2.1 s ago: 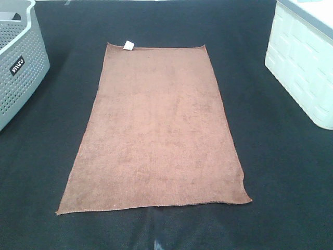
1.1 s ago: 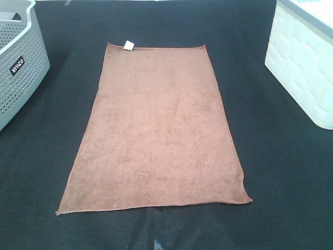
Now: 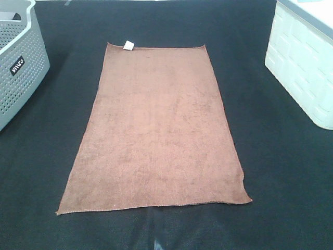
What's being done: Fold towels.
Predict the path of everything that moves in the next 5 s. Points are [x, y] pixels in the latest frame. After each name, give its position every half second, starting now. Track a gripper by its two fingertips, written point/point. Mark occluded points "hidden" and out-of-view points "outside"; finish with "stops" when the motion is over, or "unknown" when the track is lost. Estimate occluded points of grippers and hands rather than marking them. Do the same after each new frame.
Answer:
left gripper: outside outside outside outside outside outside [68, 174]/[68, 178] [76, 175]/[71, 182] [85, 176]/[74, 187] [95, 177]/[78, 192] [81, 190]/[80, 194]
right gripper: outside outside outside outside outside outside [253, 161]/[288, 171] [240, 167]/[273, 177] [225, 172]/[255, 183] [211, 178]/[238, 189] [227, 187]/[231, 190]

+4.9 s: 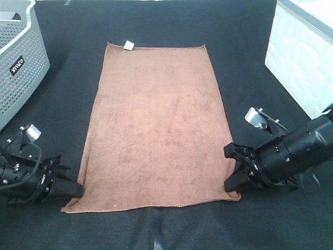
brown towel: [156, 136] [154, 142] [153, 163] [153, 159] [152, 123] [149, 109] [155, 91] [154, 91] [156, 96] stops
left gripper: [83, 190]/[82, 193] [68, 195]/[67, 198] [48, 229]/[47, 233] [46, 215]/[45, 219] [56, 125]/[55, 128] [71, 78]/[70, 81] [90, 55]/[89, 58] [99, 48]/[98, 51] [105, 50]/[101, 54] [116, 51]/[98, 59] [121, 58]/[100, 67]
right gripper: [225, 186]/[229, 190] [240, 192]/[243, 196] [254, 230]/[257, 234] [254, 218]/[257, 222] [237, 125]/[239, 128] [219, 75]/[221, 78] [212, 44]/[214, 46] [207, 51]/[210, 54] [205, 61]/[212, 63] [197, 66]/[225, 67] [201, 68]/[233, 70]

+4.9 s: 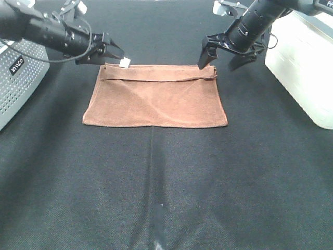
brown towel: [156, 97] [156, 97] [156, 97] [156, 97] [156, 97] [156, 96] [155, 109] [154, 123] [153, 121] [152, 118] [151, 116]
left gripper: [124, 54]/[103, 63] [114, 67]/[93, 79] [93, 86]/[70, 99] [88, 91]/[63, 104] [95, 102]/[79, 111] [102, 115]/[96, 119] [90, 128]/[86, 131] [78, 141]/[75, 144] [79, 129]/[76, 131] [81, 114]/[77, 117] [83, 102]/[79, 105]
right gripper: [200, 68]/[231, 69] [206, 69]/[239, 71] [205, 89]/[239, 95] [202, 100]/[234, 108] [203, 108]/[223, 113] [205, 117]/[212, 118] [216, 132]/[220, 133] [227, 147]/[231, 148] [224, 134]/[228, 134] [220, 118]/[223, 119] [216, 105]/[220, 106]

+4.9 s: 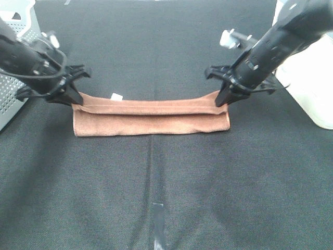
brown towel: [151, 116] [152, 118] [152, 118] [152, 118] [152, 118] [136, 114] [125, 108] [151, 109] [159, 113] [163, 116] [163, 116]
left gripper: [82, 102]/[79, 105] [91, 104]/[80, 109] [98, 109]/[75, 118] [100, 113]/[77, 121] [97, 116]/[86, 120] [81, 103]/[78, 105] [73, 80]/[70, 82] [139, 71]/[135, 74] [175, 68]/[156, 81] [184, 55]/[154, 74] [144, 33]/[116, 49]
right gripper: [216, 104]/[220, 105] [211, 109]/[221, 110] [208, 105]/[231, 108] [207, 103]/[236, 106] [207, 103]/[236, 106] [207, 103]/[236, 106] [207, 103]/[236, 106] [207, 104]/[235, 107] [207, 103]/[235, 106] [197, 94]/[226, 100] [161, 69]/[187, 86]

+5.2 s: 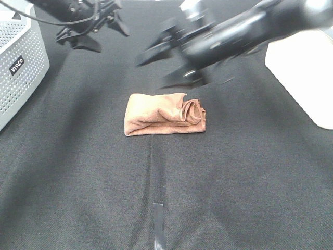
left gripper: [129, 35]/[101, 51] [127, 43]/[100, 58] [127, 45]/[99, 60] outside outside outside outside outside outside outside outside
right gripper: [137, 64]/[159, 87] [143, 99]/[164, 118] [166, 101]/[188, 116] [189, 78]/[215, 88] [233, 53]/[267, 59] outside outside outside outside outside outside

